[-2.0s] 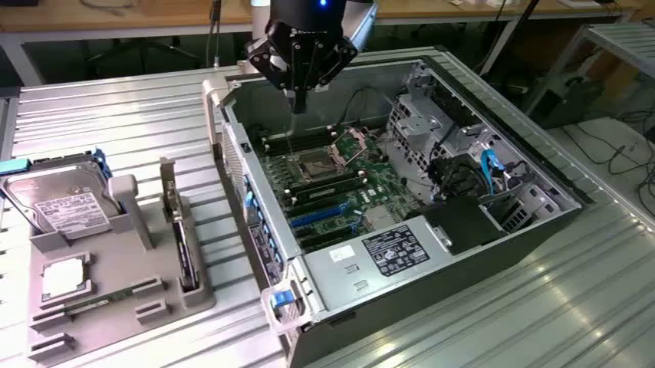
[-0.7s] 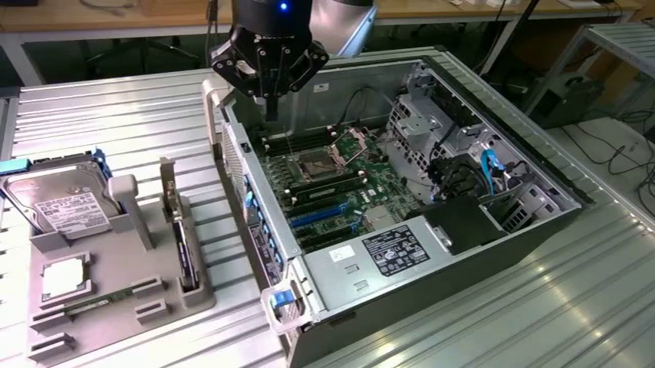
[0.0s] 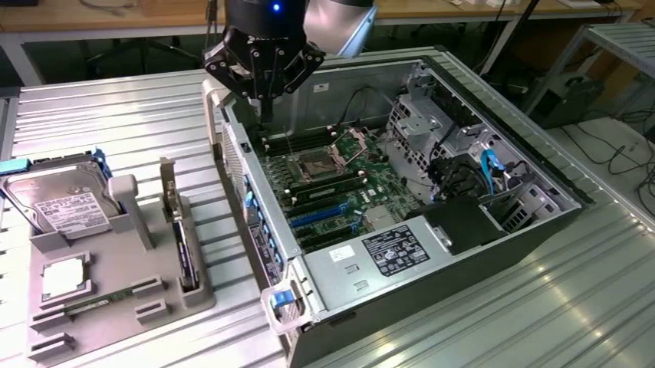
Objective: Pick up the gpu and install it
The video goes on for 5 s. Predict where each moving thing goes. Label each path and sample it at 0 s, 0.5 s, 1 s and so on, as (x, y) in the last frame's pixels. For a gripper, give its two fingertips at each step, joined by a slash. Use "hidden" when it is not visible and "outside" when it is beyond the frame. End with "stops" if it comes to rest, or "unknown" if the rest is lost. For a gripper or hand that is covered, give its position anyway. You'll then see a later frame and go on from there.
gripper: (266, 118)/(265, 118) (264, 119)/(263, 119) (261, 120)/(261, 120) (259, 120)/(259, 121) (257, 121)/(257, 122) (255, 122)/(254, 123) (253, 123)/(252, 124) (251, 125)/(250, 125) (249, 126)/(248, 126) stops

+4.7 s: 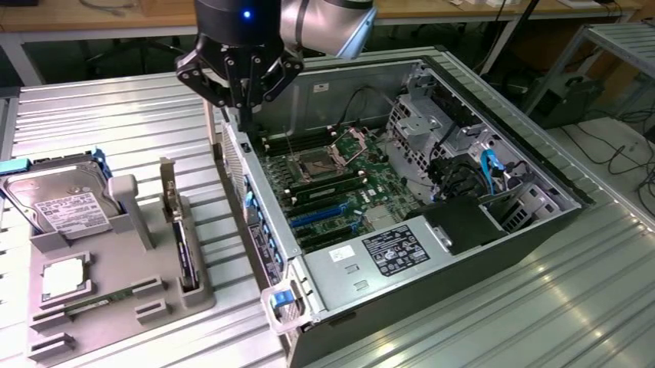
gripper: (246, 127)/(245, 127) (244, 128)/(243, 128) (242, 129)/(241, 129) (240, 130)/(239, 130) (238, 131)/(237, 131) (235, 132)/(235, 132) (232, 134)/(232, 134) (229, 135)/(229, 135) (226, 137)/(225, 137) (221, 140)/(221, 140) (217, 142)/(217, 142)

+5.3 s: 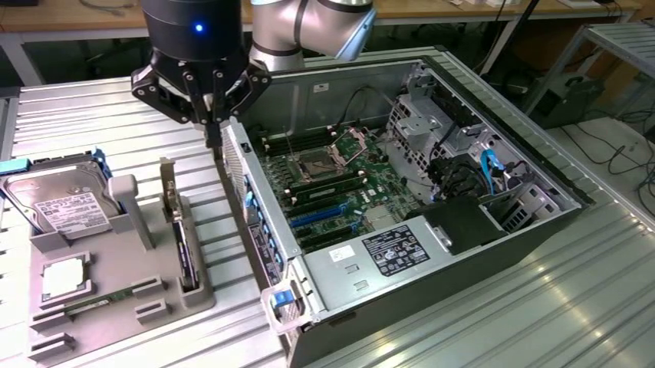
gripper: (215, 143)/(215, 143) (212, 145)/(211, 145) (208, 146)/(207, 146) (205, 148)/(205, 148) (202, 150)/(201, 150) (199, 152)/(198, 152) (191, 155)/(191, 155) (182, 160)/(181, 160) (170, 164)/(169, 164) (163, 166)/(162, 166) (158, 167)/(157, 167)

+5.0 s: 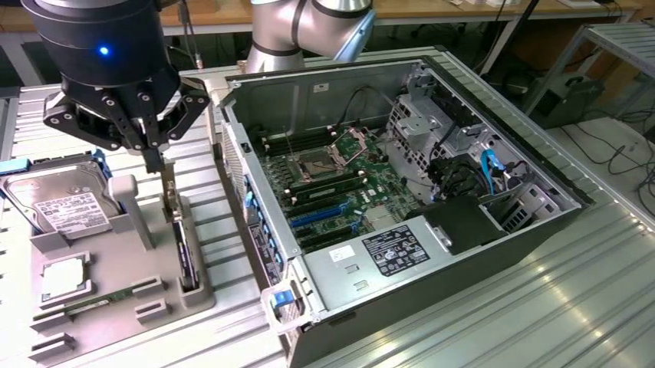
gripper: (158, 167)/(157, 167) (155, 167)/(155, 167) (155, 167)/(155, 167) (155, 167)/(155, 167) (164, 166)/(147, 169) (176, 162)/(133, 171) (182, 159)/(125, 171) (183, 160)/(126, 172) (183, 162)/(127, 174) stops

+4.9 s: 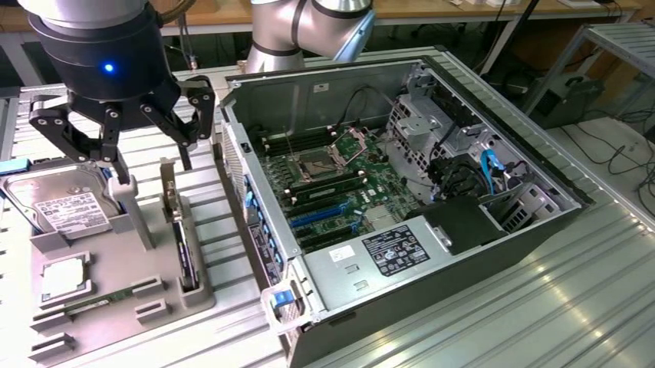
gripper: (184, 166)/(129, 178) (185, 168)/(130, 180) (186, 171)/(131, 183) (186, 173)/(132, 185) (187, 175)/(133, 187) (187, 176)/(134, 189) (188, 179)/(135, 191) (188, 180)/(136, 193) (189, 183)/(137, 196) (190, 189)/(139, 201) (191, 191)/(140, 204)

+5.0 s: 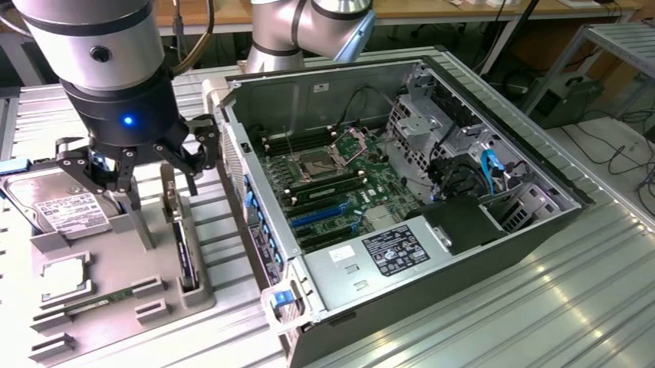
gripper: (191, 191)/(140, 204) (192, 195)/(141, 207) (192, 198)/(143, 210) (193, 201)/(144, 214) (194, 204)/(145, 216) (194, 206)/(146, 219) (195, 209)/(147, 221) (196, 211)/(148, 224) (197, 214)/(149, 227) (197, 218)/(150, 231) (198, 221)/(151, 234)

